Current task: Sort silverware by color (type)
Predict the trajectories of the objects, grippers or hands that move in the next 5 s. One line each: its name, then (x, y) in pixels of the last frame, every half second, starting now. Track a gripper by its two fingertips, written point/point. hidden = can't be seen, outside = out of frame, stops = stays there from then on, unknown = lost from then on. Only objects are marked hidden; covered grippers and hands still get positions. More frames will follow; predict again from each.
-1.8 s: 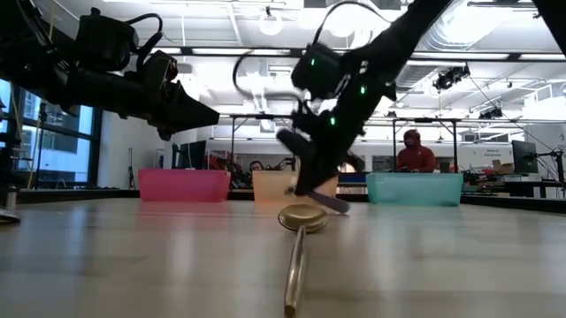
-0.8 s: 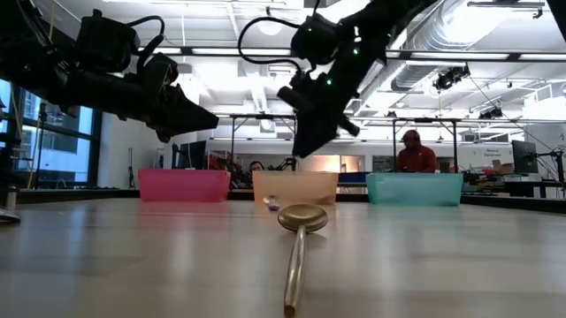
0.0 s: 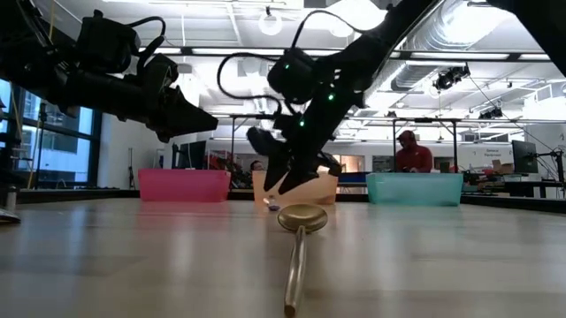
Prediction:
spoon with purple handle: (272, 204) (291, 204) (294, 204) (298, 199) (304, 187) (309, 164) (302, 163) (301, 184) (301, 195) stops
robot's right gripper: (267, 189)/(278, 191) (290, 210)/(301, 209) (298, 218)/(303, 217) (302, 217)/(303, 217) (308, 191)/(309, 191) (309, 161)/(309, 161) (301, 153)/(302, 153) (301, 180)/(302, 180) (298, 172)/(301, 171) (279, 153)/(280, 153) (332, 141)/(332, 141)

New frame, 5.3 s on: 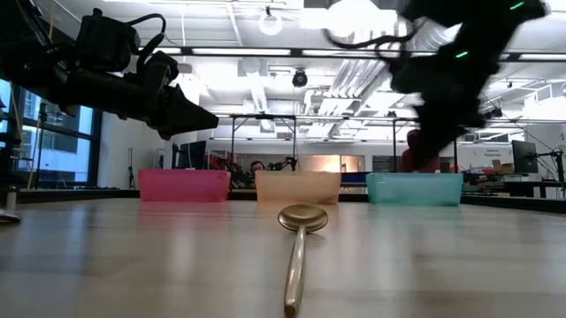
spoon with orange handle: hidden hidden hidden (493, 190) (447, 167) (401, 150) (404, 168) (406, 186) (408, 197) stops
robot's left gripper: (218, 124)/(218, 121) (218, 124)/(218, 121) (218, 124)/(218, 121) (222, 121)/(223, 117) (228, 106)/(228, 102) (216, 119)/(218, 117) (209, 129)/(212, 127) (210, 129)/(212, 128) (224, 130)/(226, 127) (222, 153)/(223, 151) (217, 157)/(217, 154)
robot's right gripper: (411, 167)/(411, 167) outside outside (532, 206)/(533, 206) (376, 144)/(376, 144) (386, 132)/(386, 132) (394, 165)/(394, 165) (398, 181)/(398, 181) (390, 174)/(390, 173) (386, 173)/(387, 172) (351, 154)/(351, 154)

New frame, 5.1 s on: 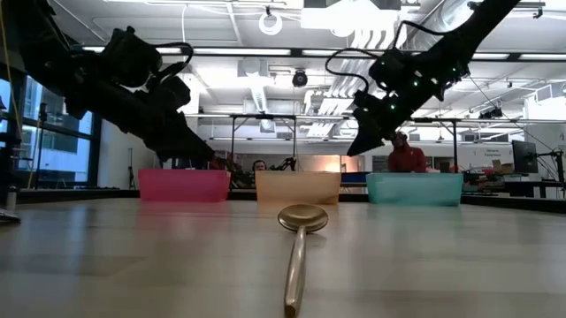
spoon with purple handle: (4, 216) (4, 216) (4, 216) (5, 216) (10, 213) (39, 200) (101, 176) (204, 143) (269, 132) (299, 149) (304, 168)
robot's left gripper: (213, 157)/(214, 155) (178, 157)/(178, 154) (74, 137)/(75, 131) outside outside (10, 218)/(10, 219) (140, 155)/(140, 155) (236, 128)/(236, 128) (279, 125)/(279, 125) (309, 141)/(309, 141) (303, 156)/(304, 156)
robot's right gripper: (348, 155)/(348, 155) (331, 136)/(331, 136) (322, 127)/(322, 127) stops

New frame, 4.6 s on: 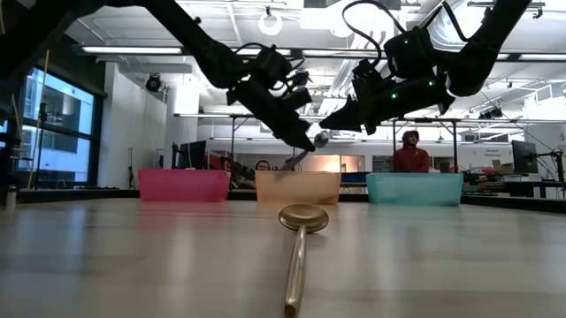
spoon with purple handle: (303, 154) (304, 172) (304, 190) (304, 198) (304, 198) hidden hidden hidden (304, 198) stops
gold spoon: (299, 249) (299, 249) (299, 249) (299, 249) (299, 249) (299, 249) (298, 250) (292, 239) (260, 176) (227, 133) (222, 130)
robot's left gripper: (310, 147)/(310, 147) (303, 155)/(304, 156) (290, 125)/(290, 125) (252, 100)/(252, 100) (220, 106)/(220, 106) (199, 120)/(199, 120) (198, 121)/(198, 121) (192, 118)/(192, 118) (190, 130)/(190, 122) (236, 133)/(238, 119) (246, 126)/(246, 123)
robot's right gripper: (320, 125)/(320, 125) (320, 126)/(320, 126) (322, 133)/(322, 133) (310, 128)/(310, 128) (330, 127)/(329, 132) (329, 193)/(332, 210) (284, 225)/(289, 238) (298, 239)/(298, 239) (267, 123)/(267, 123) (251, 91)/(251, 91) (249, 83)/(249, 83)

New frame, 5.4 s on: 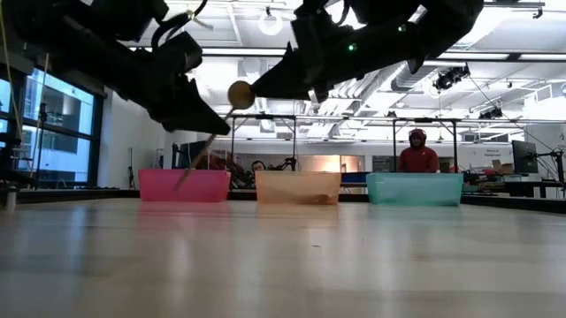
gold spoon: (216, 132) (186, 130) (192, 142) (191, 177) (186, 190) hidden hidden hidden hidden hidden hidden
robot's left gripper: (231, 131)/(231, 131) (191, 127)/(191, 127) (199, 142)/(199, 142) (191, 175)/(191, 175) (196, 160)/(197, 162) (212, 124)/(212, 124) (192, 106)/(192, 106) (168, 105)/(168, 105) (158, 95)/(158, 95) (154, 82)/(154, 82) (155, 84)/(155, 84)
robot's right gripper: (251, 88)/(255, 91) (263, 106)/(265, 107) (264, 107)/(264, 107) (263, 106)/(263, 106) (264, 109)/(264, 109) (264, 116)/(264, 116) (338, 102)/(338, 102) (405, 101)/(405, 101) (422, 92)/(422, 92) (430, 90)/(430, 90) (428, 101)/(428, 101)

